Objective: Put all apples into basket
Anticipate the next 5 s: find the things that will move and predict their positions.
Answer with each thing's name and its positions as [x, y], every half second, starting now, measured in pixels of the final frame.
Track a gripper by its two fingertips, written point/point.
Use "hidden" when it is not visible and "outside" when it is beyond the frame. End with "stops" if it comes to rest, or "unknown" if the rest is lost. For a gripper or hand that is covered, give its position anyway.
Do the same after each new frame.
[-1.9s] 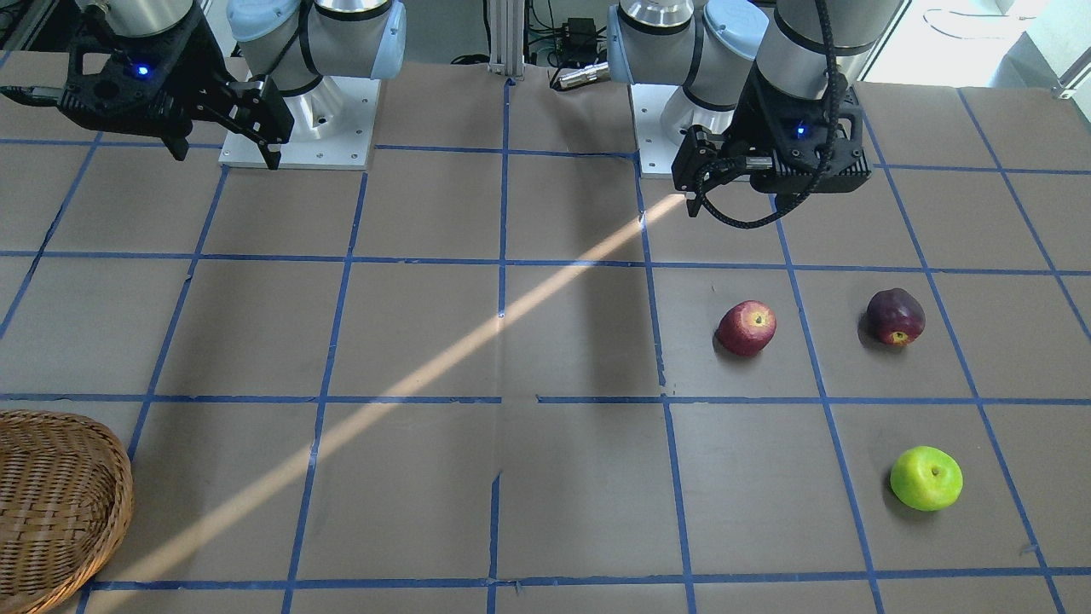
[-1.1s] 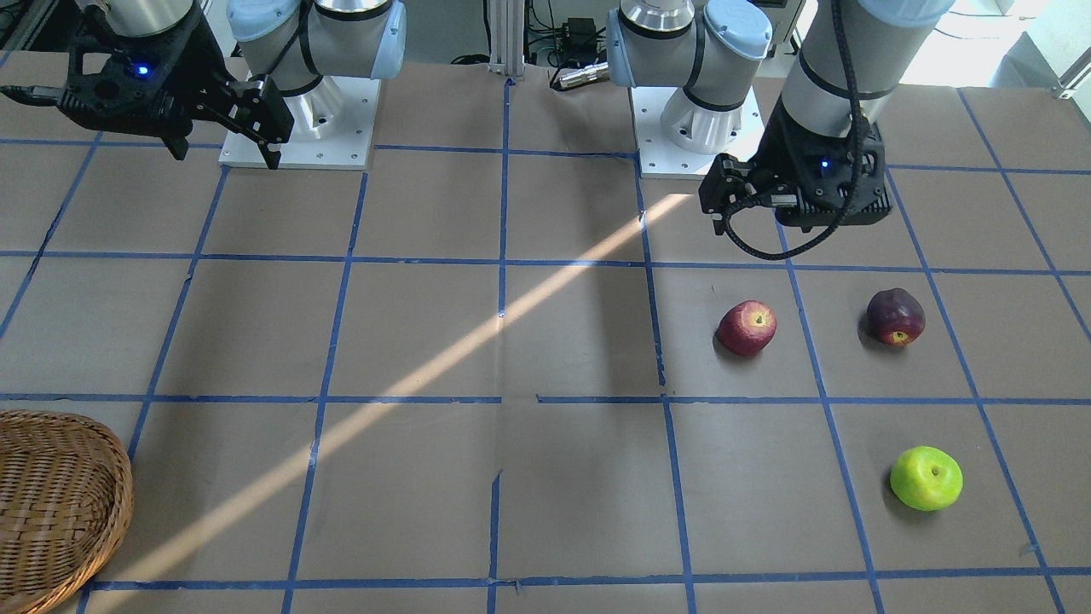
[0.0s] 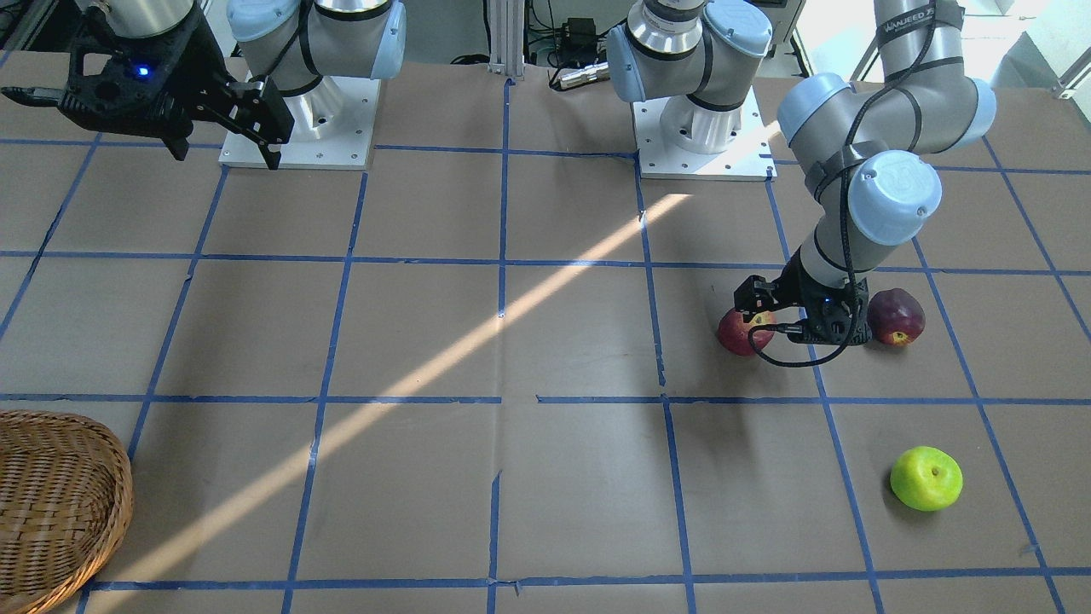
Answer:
red apple: [745, 327] [747, 328] [750, 329] [748, 329] [746, 328] [685, 343] [588, 368] [506, 388] stops
robot's left gripper: [798, 328]/[740, 325] [782, 339]/[727, 335] [784, 339]/[728, 335] [780, 335]/[725, 331] [767, 335]/[722, 331] [706, 358]/[660, 361] [576, 371]/[528, 382] [531, 384]/[482, 396] [567, 381]/[506, 397] [719, 359]/[652, 365] [858, 311]/[791, 304]
robot's right gripper: [274, 163]/[189, 153] [274, 162]/[189, 153] [274, 163]/[189, 154] [275, 165]/[190, 156] [274, 166]/[190, 156] [274, 166]/[189, 157] [273, 167]/[188, 157] [275, 171]/[190, 162] [286, 225]/[204, 216] [380, 300]/[305, 287] [472, 341]/[404, 329]

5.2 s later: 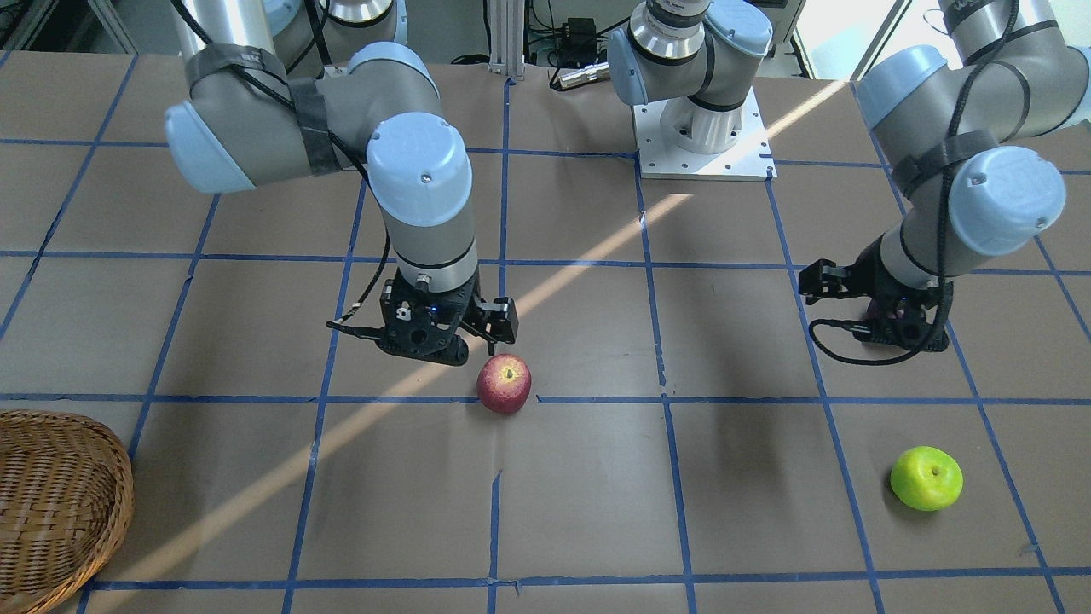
red apple: [503, 384] [503, 384] [493, 382] [482, 380] [476, 379] hidden hidden hidden hidden hidden hidden
dark purple apple: hidden [893, 317] [893, 317] [892, 317] [851, 322] [760, 334] [669, 346] [569, 358] [525, 369] [521, 377] [520, 384]
robot's left gripper: [901, 305]/[835, 294] [937, 313]/[880, 298] [925, 340]/[872, 320] [906, 337]/[856, 318] [898, 328]/[857, 314] [853, 342]/[807, 334] [716, 355]/[668, 360] [568, 367]/[522, 375] [539, 373]/[494, 382] [544, 380]/[488, 392] [603, 391]/[545, 405]
robot's right gripper: [504, 354]/[438, 343] [528, 378]/[467, 367] [532, 385]/[476, 375] [524, 384]/[475, 375] [430, 391]/[373, 380] [171, 420]/[103, 411] outside outside outside outside [85, 366]/outside

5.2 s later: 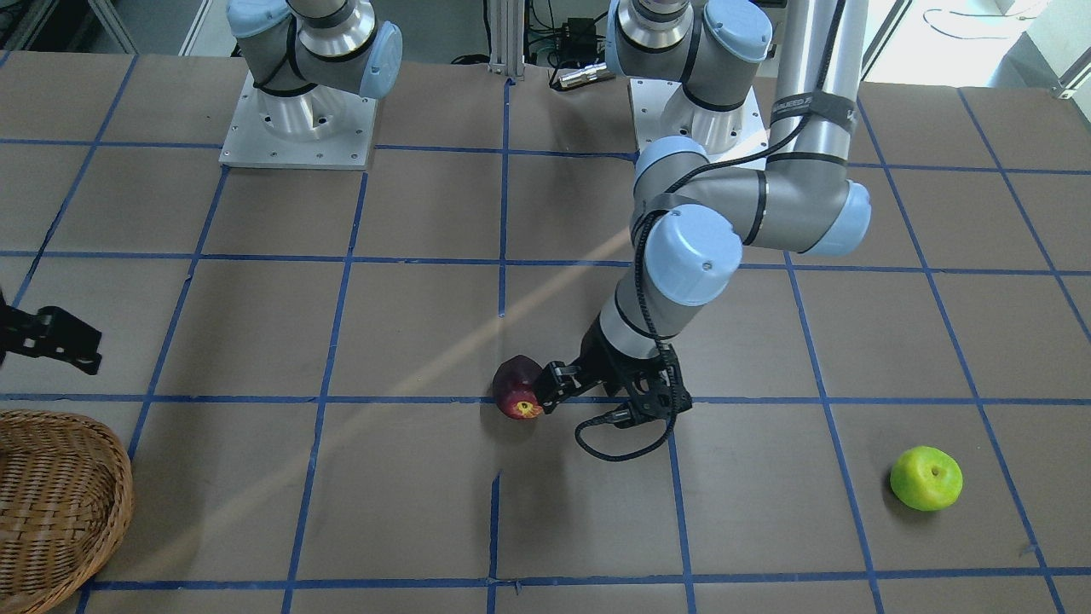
dark purple apple: [520, 387] [520, 390] [520, 393] [520, 396] [519, 398] [518, 401] [429, 412] [260, 431] [90, 450] [7, 468] [3, 486]
green apple: [926, 478] [926, 478] [926, 478] [927, 478] [931, 480] [922, 474] [840, 453] [701, 421] [562, 390] [494, 375] [494, 375]
robot's left gripper: [654, 393]/[595, 405] [828, 408]/[766, 411] [979, 455]/[905, 447] [972, 474]/[904, 466] [957, 479]/[893, 471] [951, 479]/[895, 471] [882, 444]/[826, 439] [713, 398]/[659, 404] [562, 373]/[509, 378] [524, 371]/[465, 374] [540, 348]/[475, 351]
robot's right gripper: [178, 358]/[93, 350] [406, 349]/[330, 342] [505, 360]/[437, 358] [544, 377]/[479, 378] [551, 389]/[490, 390] [549, 398]/[494, 399] [496, 404]/[438, 401] [240, 425]/[171, 411] [44, 449]/outside [12, 493]/outside outside

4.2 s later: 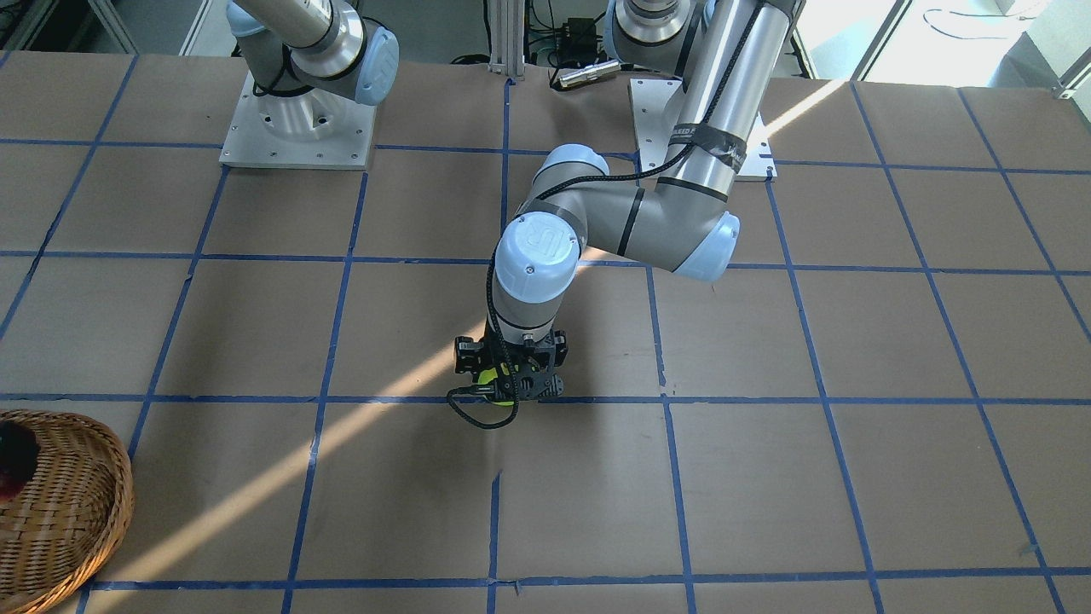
dark purple apple: [9, 459] [5, 477] [2, 495] stops
green apple: [494, 375] [494, 375] [494, 375] [494, 375] [494, 375] [495, 377] [496, 379] [492, 381] [466, 386] [440, 391] [384, 398]
robot's left gripper: [531, 371]/[479, 375] [523, 370]/[462, 372] [567, 307]/[500, 309] [641, 214]/[570, 214] [726, 203]/[652, 200] [748, 202]/[672, 200] stops
robot's right gripper: [23, 470]/outside [3, 503]/outside outside [3, 472]/outside [218, 423]/[136, 415] [451, 384]/[379, 372] [518, 385]/[453, 377] [522, 379]/[461, 371] [522, 382]/[462, 375] [514, 385]/[462, 378] [418, 403]/[360, 388]

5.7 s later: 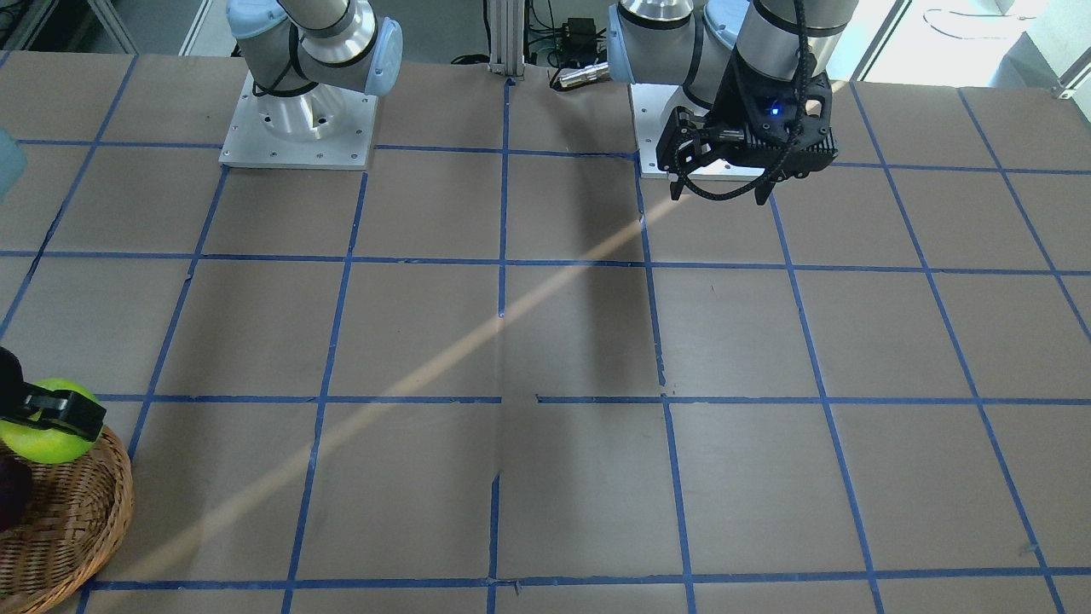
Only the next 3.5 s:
green apple: [48, 421] [36, 457] [34, 480] [47, 483] [60, 487] stops
robot's right gripper: [94, 430]/[19, 417] [58, 480]/outside [58, 487]/outside [56, 462]/outside [150, 325]/[59, 309] [277, 252]/[187, 237] [308, 196]/[223, 187] [302, 186]/[220, 179]

